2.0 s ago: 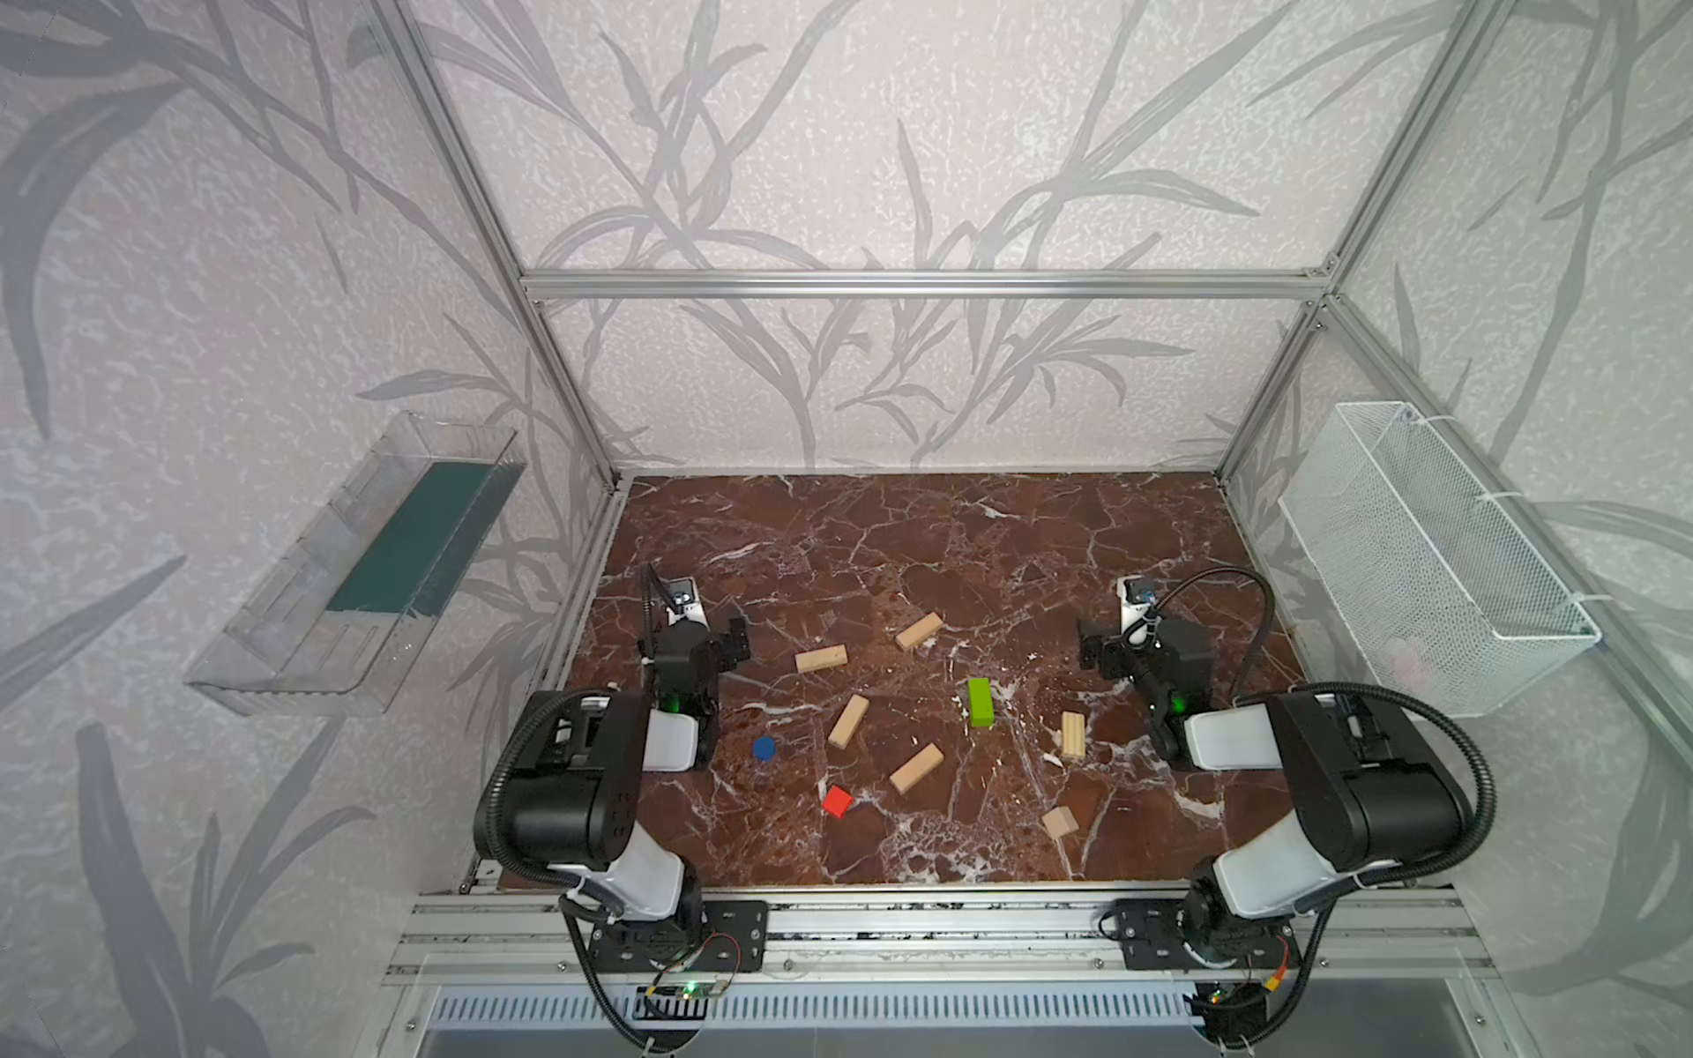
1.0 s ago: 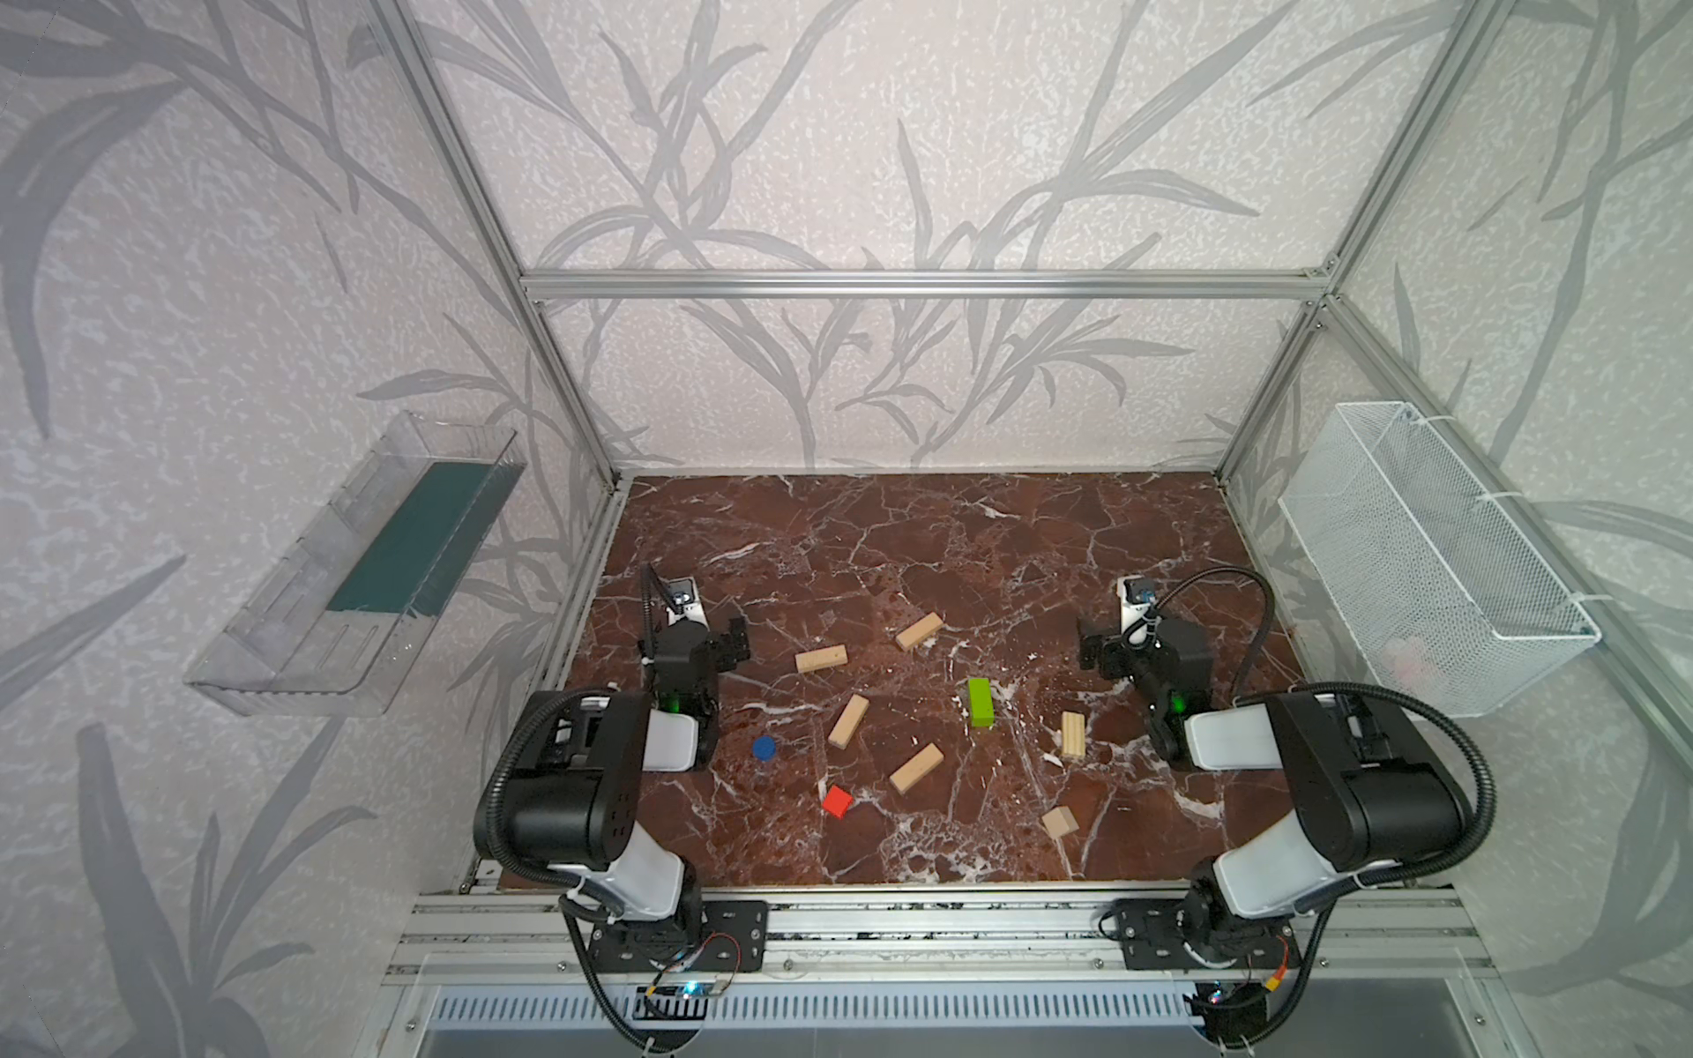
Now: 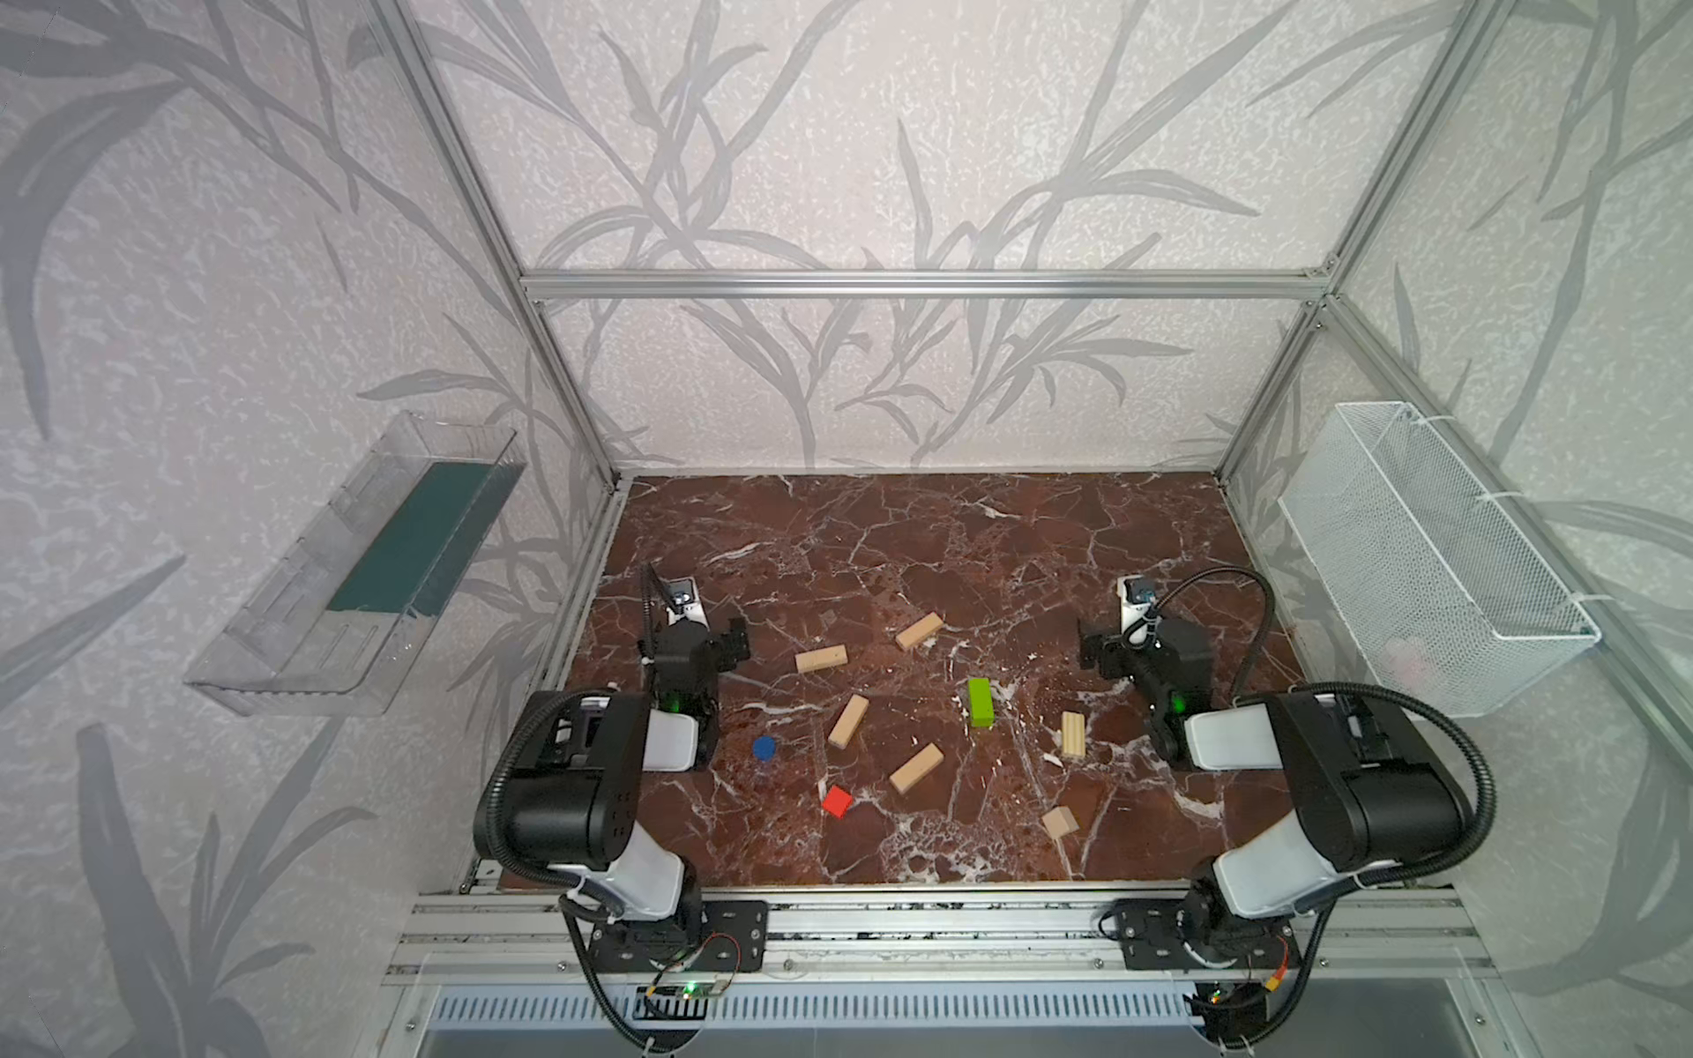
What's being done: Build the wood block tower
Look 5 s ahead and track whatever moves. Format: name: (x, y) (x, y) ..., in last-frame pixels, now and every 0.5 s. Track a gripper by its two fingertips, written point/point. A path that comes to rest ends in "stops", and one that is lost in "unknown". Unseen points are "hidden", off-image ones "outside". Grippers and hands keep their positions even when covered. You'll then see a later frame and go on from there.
robot's left gripper: (662, 622)/(727, 611) (644, 604)/(713, 589) (648, 607)/(709, 576) (675, 644)/(726, 606) (715, 667)/(767, 635) (743, 683)/(798, 656) (757, 691)/(812, 664) (774, 681)/(829, 657) (786, 677)/(841, 654) stops
robot's right gripper: (1080, 619)/(1142, 610) (1095, 599)/(1162, 593) (1095, 583)/(1155, 590) (1074, 611)/(1123, 628) (1003, 646)/(1062, 648) (911, 657)/(976, 655) (896, 637)/(956, 646) (888, 624)/(941, 634) (899, 621)/(940, 629) (903, 626)/(929, 628) (907, 634)/(923, 632)

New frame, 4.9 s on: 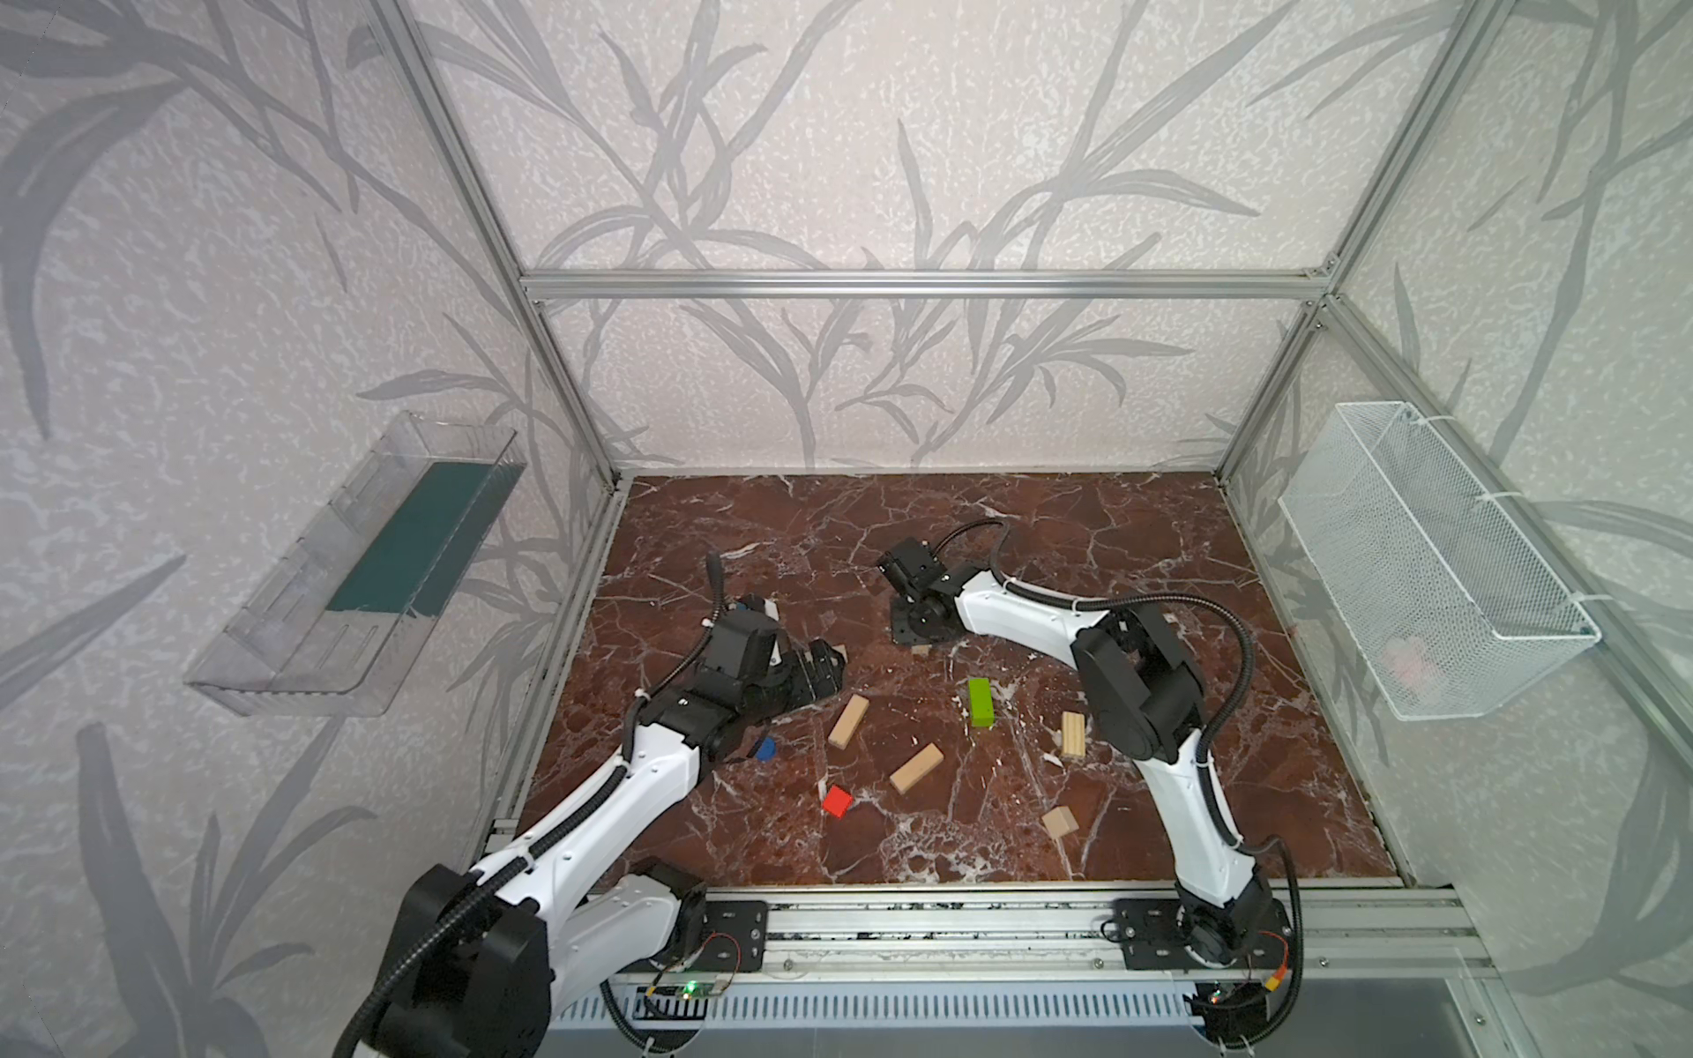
long natural wood block: (846, 719) (846, 719) (846, 719) (846, 719) (846, 719) (846, 719) (847, 720) (851, 722) (866, 715) (897, 694) (907, 691)
robot's left gripper: (786, 684)/(842, 661) (787, 689)/(844, 666) (790, 691)/(847, 668) (791, 693)/(848, 670) (792, 695)/(846, 673) (811, 704)/(852, 692) (830, 711)/(866, 709) (846, 722)/(868, 723) (863, 717)/(875, 717) (898, 696)/(909, 695) (906, 691)/(920, 689)
robot's right gripper: (906, 629)/(922, 629) (926, 665)/(942, 663) (929, 684)/(946, 683) (924, 687)/(941, 686) (917, 682)/(946, 681) (932, 672)/(974, 664) (935, 713)/(974, 686) (932, 710)/(969, 678) (934, 702)/(975, 671) (944, 691)/(989, 666) (948, 689)/(994, 666)

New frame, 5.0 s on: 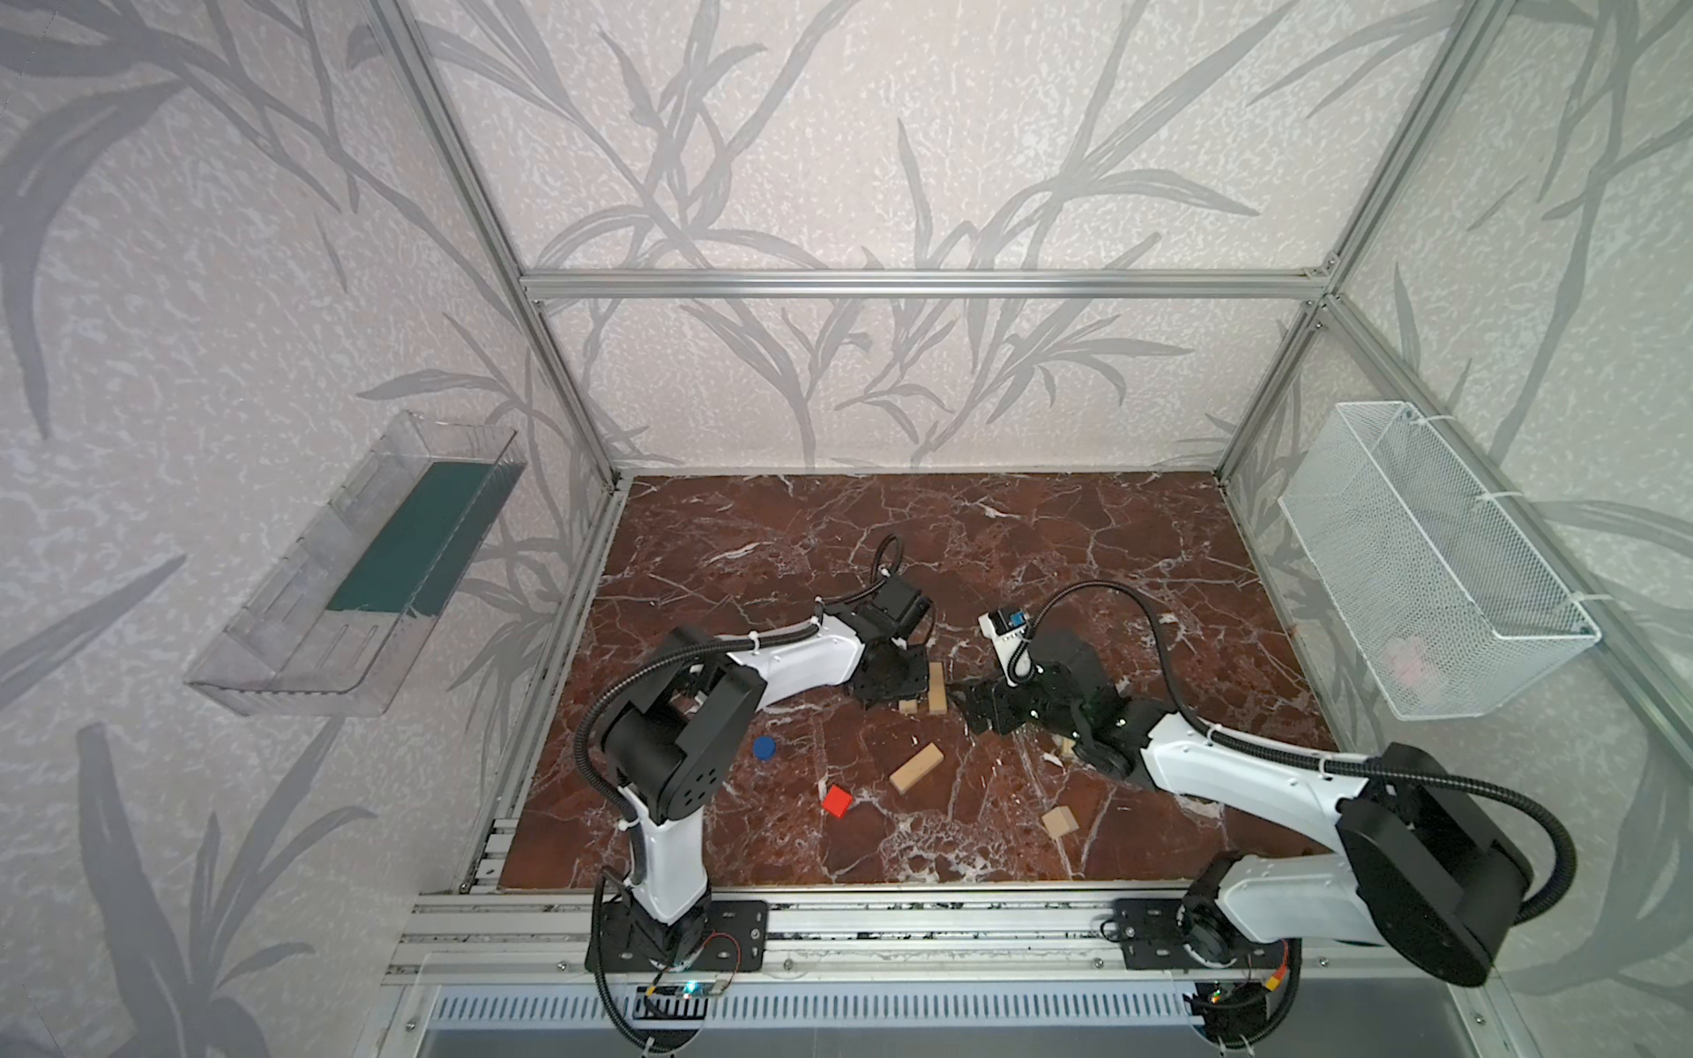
robot's left gripper: (905, 691)/(920, 689) (901, 688)/(921, 685) (903, 690)/(910, 688) (909, 691)/(915, 689) (910, 689)/(916, 688) (914, 687)/(918, 685) (914, 687)/(919, 685) (914, 675)/(922, 672) (854, 667)/(879, 660) (805, 671)/(847, 646) (803, 678)/(842, 643)

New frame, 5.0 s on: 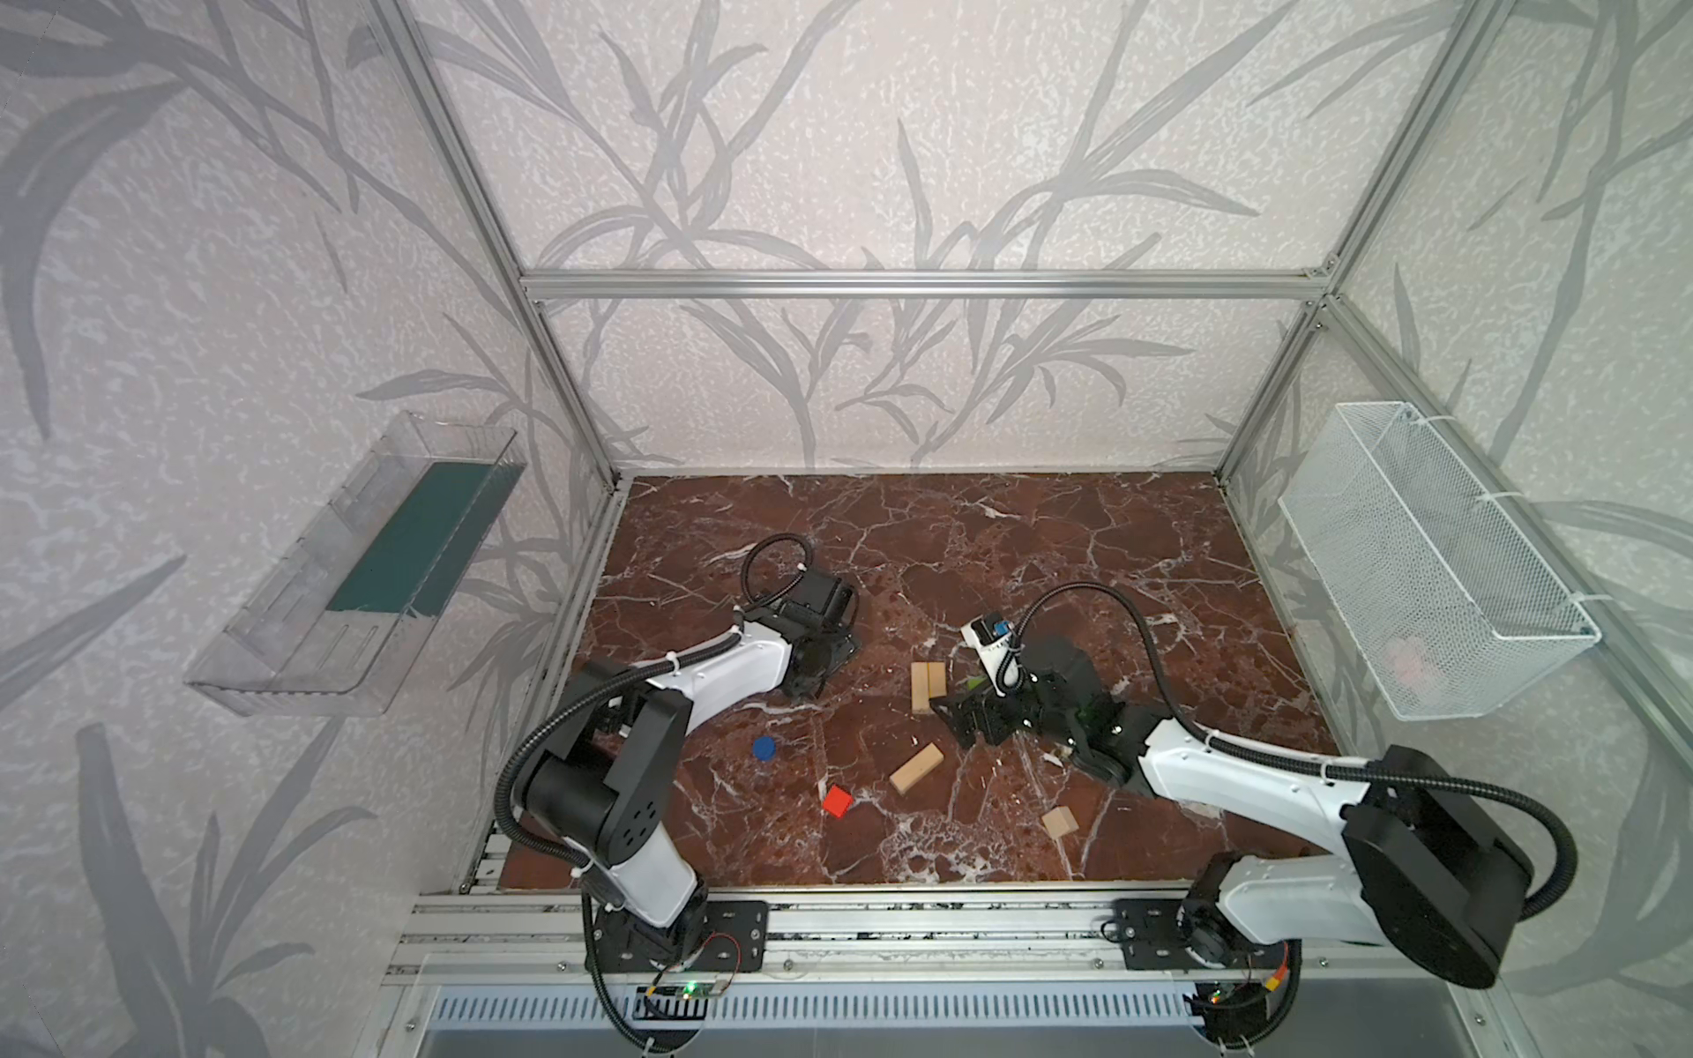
long natural wood block: hidden (825, 656) (829, 652) (834, 649) (836, 648) (862, 652) (891, 666) (912, 681) stops
robot's left gripper: (803, 678)/(842, 643) (813, 663)/(845, 634) (818, 653)/(843, 639) (826, 648)/(845, 641) (832, 649)/(845, 645) (853, 648)/(865, 647) (893, 664)/(905, 664) (905, 679)/(917, 679) stops

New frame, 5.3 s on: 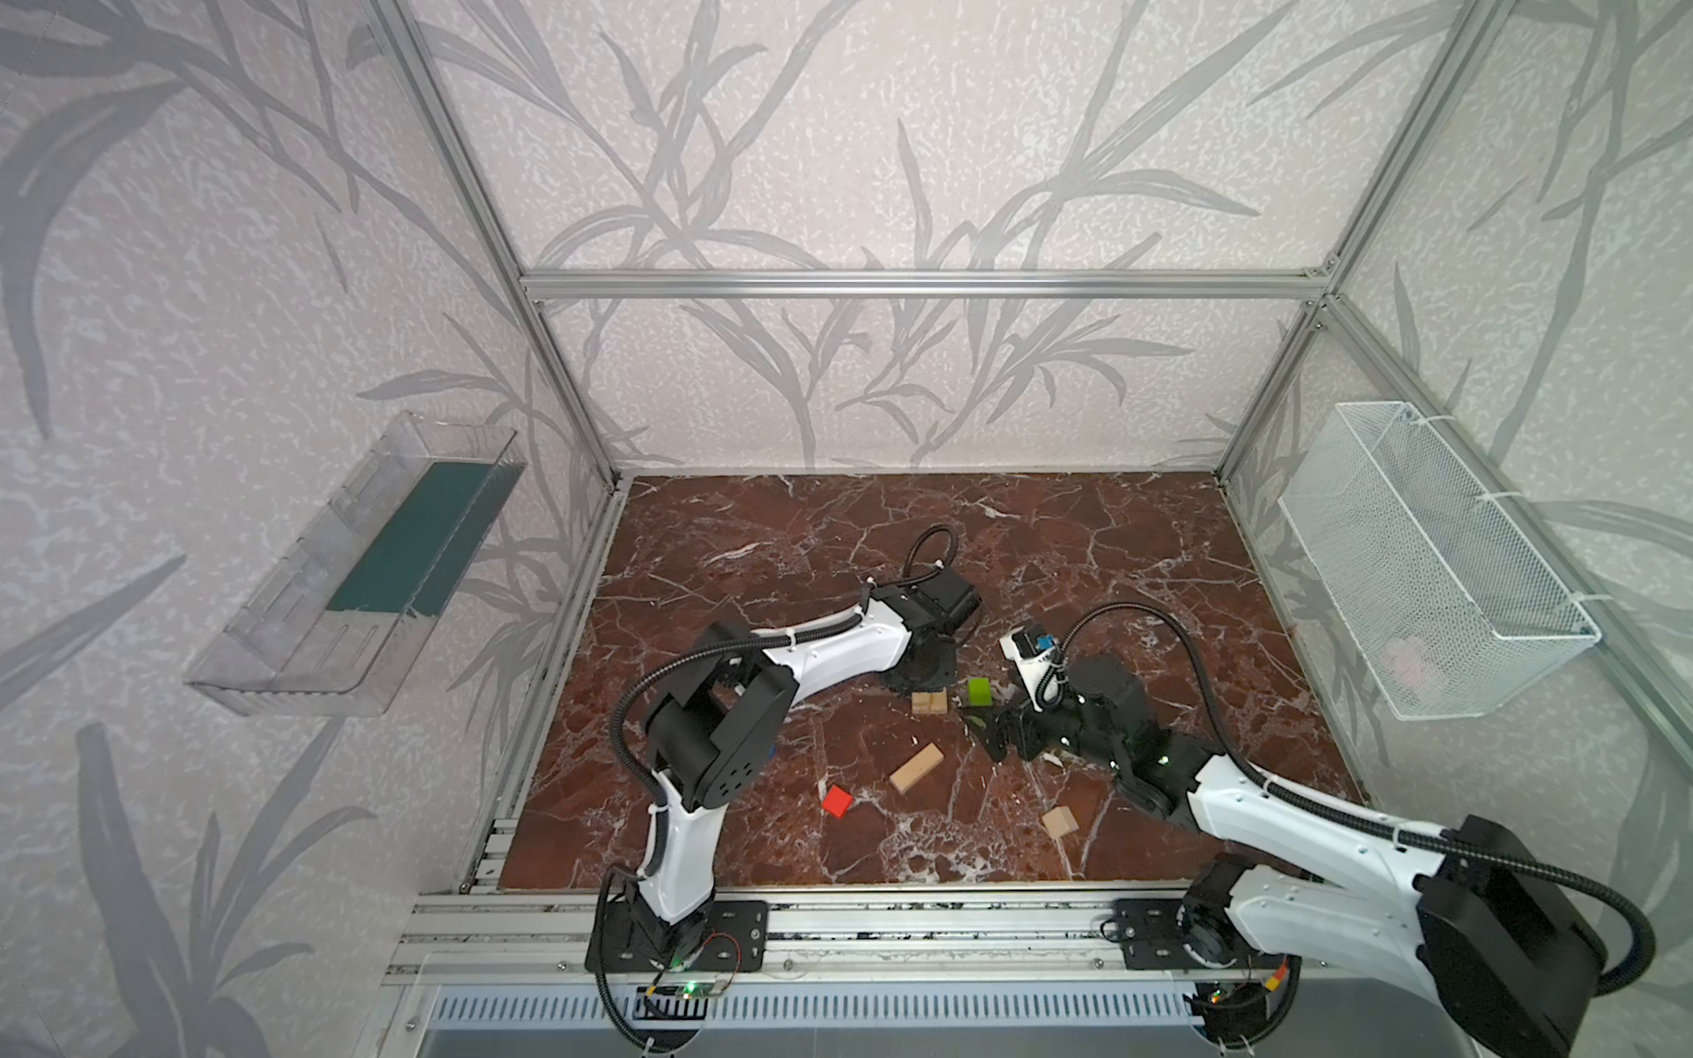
robot's left gripper: (920, 680)/(931, 680) (920, 682)/(932, 682) (918, 682)/(934, 682) (913, 684)/(937, 683) (916, 685)/(935, 684) (917, 685)/(934, 684) (911, 684)/(941, 682) (890, 665)/(933, 661) (829, 691)/(880, 690) (801, 703)/(853, 700) (778, 706)/(832, 699)
robot's right gripper: (960, 712)/(1007, 677) (960, 711)/(1008, 676) (961, 710)/(1008, 676) (961, 710)/(1008, 676) (961, 710)/(1008, 676) (961, 710)/(1008, 676) (961, 710)/(1008, 676) (967, 699)/(1021, 673) (945, 750)/(1009, 731) (904, 799)/(969, 788) (882, 781)/(940, 778)

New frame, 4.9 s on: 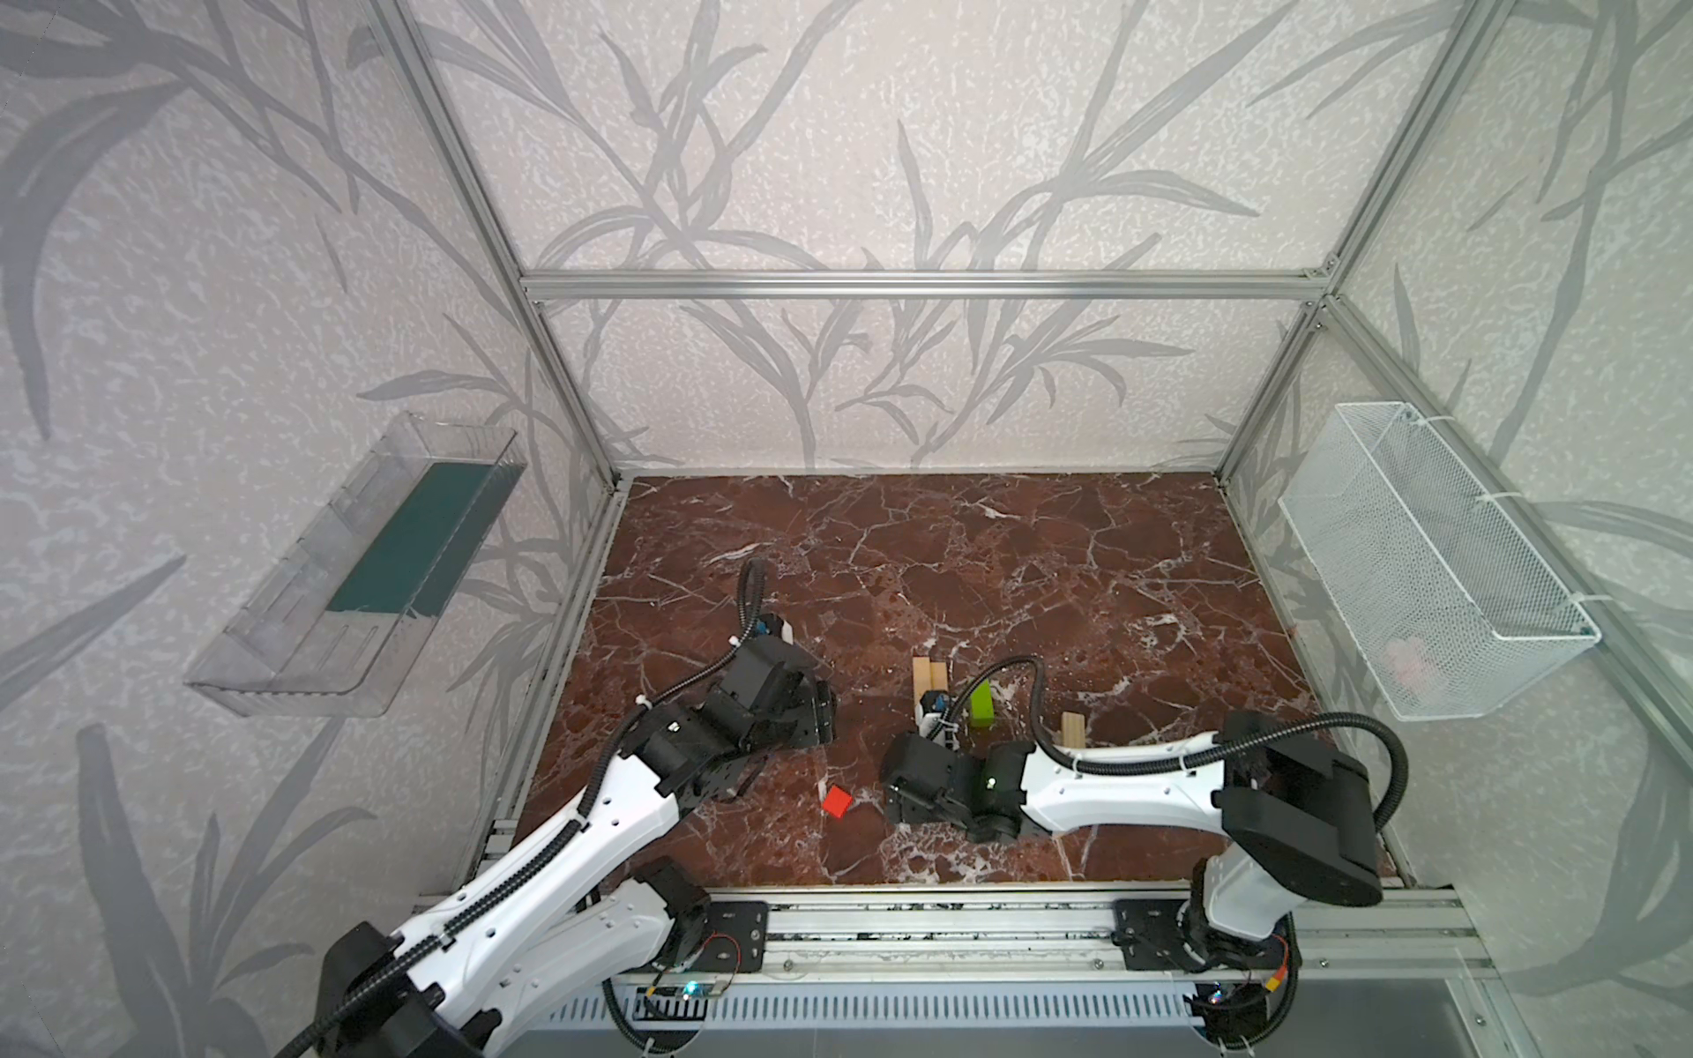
robot's left gripper: (781, 707)/(834, 701) (764, 709)/(819, 700) (748, 713)/(805, 700) (749, 719)/(806, 705) (751, 719)/(808, 705) (751, 719)/(808, 705) (754, 719)/(810, 706) (792, 713)/(845, 704) (821, 700)/(872, 692) stops
robot's right gripper: (885, 786)/(943, 783) (880, 770)/(934, 768) (865, 760)/(904, 752) (883, 764)/(909, 757) (882, 754)/(905, 747) (881, 752)/(899, 746) (890, 742)/(909, 737) (943, 699)/(963, 697) (950, 682)/(968, 682) (938, 682)/(955, 682) (934, 678)/(951, 678)

